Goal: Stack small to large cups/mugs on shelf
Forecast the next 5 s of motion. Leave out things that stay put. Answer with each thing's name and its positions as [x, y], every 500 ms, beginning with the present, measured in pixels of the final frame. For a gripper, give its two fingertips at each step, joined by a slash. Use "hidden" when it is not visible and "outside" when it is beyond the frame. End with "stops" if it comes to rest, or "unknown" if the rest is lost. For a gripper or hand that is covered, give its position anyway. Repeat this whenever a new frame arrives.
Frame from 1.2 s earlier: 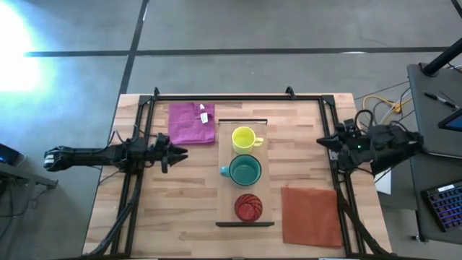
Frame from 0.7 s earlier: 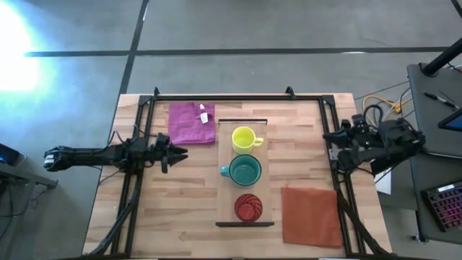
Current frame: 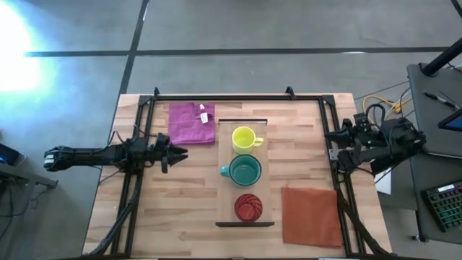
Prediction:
robot's right gripper: [324, 135]/[324, 135] [358, 145]/[358, 145] [311, 136]/[311, 136] [339, 147]/[338, 147] [306, 158]/[306, 157] [296, 166]/[296, 165] stops

